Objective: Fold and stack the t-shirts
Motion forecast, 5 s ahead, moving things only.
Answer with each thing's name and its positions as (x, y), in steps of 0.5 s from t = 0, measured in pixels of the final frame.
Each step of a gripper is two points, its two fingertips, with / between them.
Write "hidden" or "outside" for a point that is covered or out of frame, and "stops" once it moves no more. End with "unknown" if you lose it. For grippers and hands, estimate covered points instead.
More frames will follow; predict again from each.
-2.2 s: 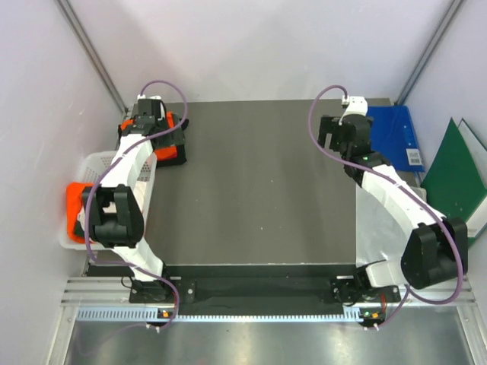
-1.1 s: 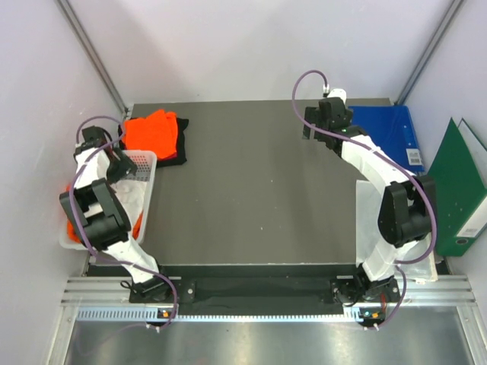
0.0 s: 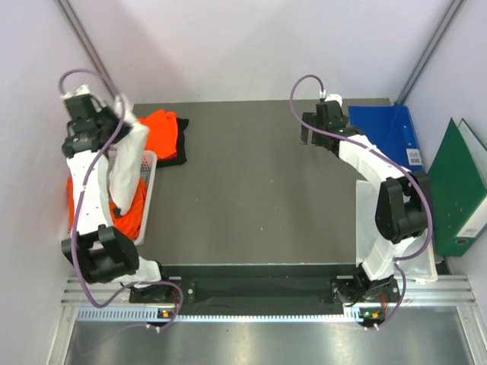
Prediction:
white and green printed t-shirt: (126, 158) (272, 131) (280, 162) (271, 177) (271, 177) (271, 177) (271, 177) (271, 177) (283, 170) (300, 151) (256, 149)
robot's left gripper: (131, 126)/(131, 126) (263, 118)/(263, 118) (213, 187)/(231, 179) (232, 153)/(253, 155) (235, 161)/(256, 164) (234, 161)/(255, 164) (234, 163)/(254, 166) (233, 164)/(254, 168) (232, 164)/(253, 168) (189, 144)/(213, 140) (142, 118)/(167, 107)
robot's right gripper: (306, 137)/(332, 139) (341, 143)/(365, 153) (330, 150)/(352, 160) (311, 164)/(329, 175) (292, 160)/(303, 167) (296, 164)/(309, 171) (300, 171)/(314, 174) (296, 174)/(305, 173) (305, 177)/(305, 177) (371, 109)/(371, 109) (260, 91)/(260, 91)

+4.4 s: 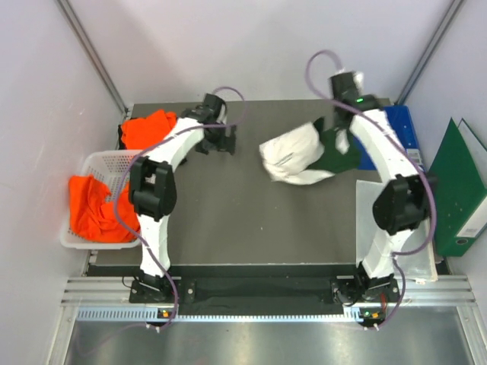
white and green printed t-shirt: (308, 151) (264, 150) (221, 148) (294, 170) (314, 175) (312, 175) (298, 170) (291, 162) (271, 169) (273, 175) (274, 178)
robot's left gripper: (208, 153)/(231, 154) (139, 117)/(165, 106) (151, 131)/(175, 121) (163, 136)/(187, 127) (238, 154)/(258, 153) (250, 158)/(250, 158) (231, 133)/(231, 133) (216, 133)/(216, 133) (191, 134)/(191, 134) stops
robot's right gripper: (348, 126)/(348, 126) (293, 84)/(293, 84) (251, 66)/(251, 66) (390, 135)/(390, 135) (384, 142)/(402, 149) (355, 144)/(373, 151) (301, 168)/(307, 169) (314, 150)/(314, 150) (332, 204)/(332, 204) (323, 177)/(350, 184) (327, 184)/(345, 199)

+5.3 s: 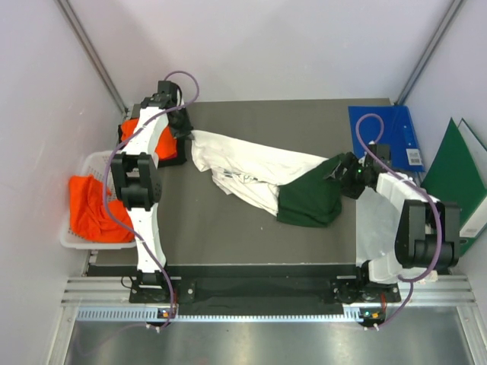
robot's left gripper: (192, 139)/(192, 139) (192, 139)/(192, 139) (193, 140)/(193, 140) (195, 141)/(195, 141) (196, 143)/(196, 143) (197, 144)/(197, 144) (197, 148)/(197, 148) stops
robot's right gripper: (326, 178)/(339, 190) (331, 180)/(331, 180) (329, 137)/(329, 137) (313, 121)/(327, 135) (327, 146)/(341, 161) (326, 163)/(334, 184) (325, 170)/(333, 190) (322, 165)/(329, 183) (319, 157)/(321, 165) (314, 161)/(314, 161) (320, 144)/(320, 144)

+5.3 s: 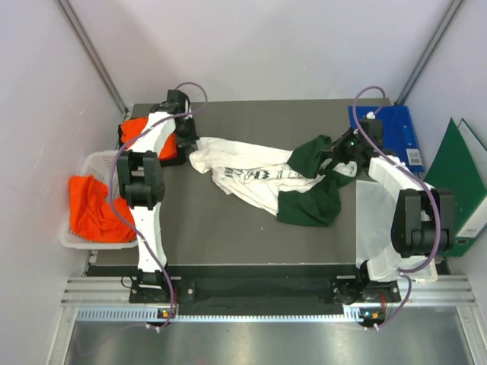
white and green printed t-shirt: (283, 176) (283, 176) (283, 176) (283, 176) (284, 176) (286, 173) (281, 161) (272, 141) (276, 166) (292, 193) (281, 185)
robot's left gripper: (197, 149)/(197, 149) (197, 149)/(197, 149) (197, 149)/(197, 149) (188, 150)/(204, 145) (184, 155)/(206, 150) (199, 162)/(200, 162) (195, 135)/(195, 135) (169, 61)/(169, 61) (101, 93)/(101, 93) (144, 88)/(144, 88) (192, 119)/(192, 119)
robot's right gripper: (325, 149)/(325, 149) (322, 164)/(326, 168) (323, 170)/(324, 170) (326, 155)/(326, 155) (337, 127)/(337, 127) (342, 119)/(342, 119) (345, 112)/(345, 112) (390, 69)/(390, 69) (462, 132)/(462, 132) (467, 51)/(467, 51) (342, 85)/(342, 85)

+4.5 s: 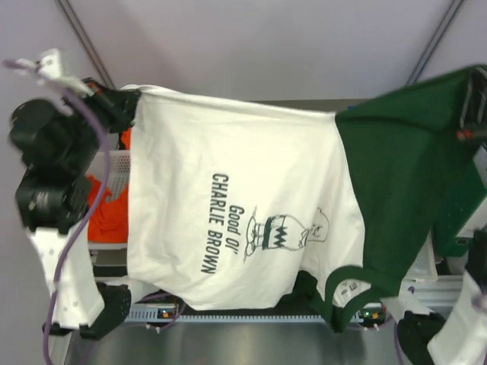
white and green printed t-shirt: (293, 194) (282, 186) (270, 178) (268, 177) (268, 186) (268, 179) (283, 130) (300, 115) (287, 154) (272, 169) (257, 184)
robot's left gripper: (138, 89)/(138, 89) (190, 118)/(190, 118) (195, 120)/(195, 120) (192, 112)/(192, 112) (191, 130)/(191, 130) (191, 129)/(191, 129) (145, 48)/(145, 48) (85, 36)/(85, 36) (129, 40)/(129, 40) (188, 122)/(188, 122) (181, 112)/(187, 109)
robot's right gripper: (480, 63)/(480, 63) (345, 82)/(345, 82) (336, 91)/(336, 91) (332, 85)/(332, 85) (330, 128)/(330, 128) (333, 133)/(333, 133) (418, 21)/(418, 21) outside outside (329, 104)/(329, 104) (321, 91)/(330, 96)

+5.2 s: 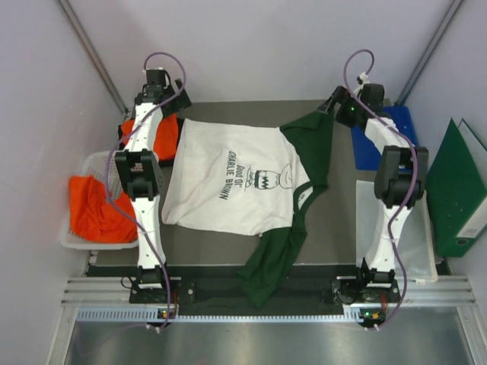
robot's left gripper: (170, 114)/(190, 105) (172, 139)/(193, 129) (196, 181)/(219, 175) (196, 192)/(219, 187) (192, 197)/(216, 192) (191, 198)/(215, 194) (190, 197)/(214, 194) (190, 196)/(214, 193) (188, 171)/(212, 168) (188, 155)/(211, 152) (186, 158)/(210, 155)
robot's right gripper: (318, 108)/(334, 118) (323, 155)/(335, 164) (311, 202)/(321, 208) (299, 226)/(307, 229) (305, 228)/(305, 228) (327, 220)/(327, 220) (344, 226)/(344, 226) (351, 224)/(356, 226) (340, 164)/(365, 172) (336, 156)/(350, 160) (336, 164)/(337, 164)

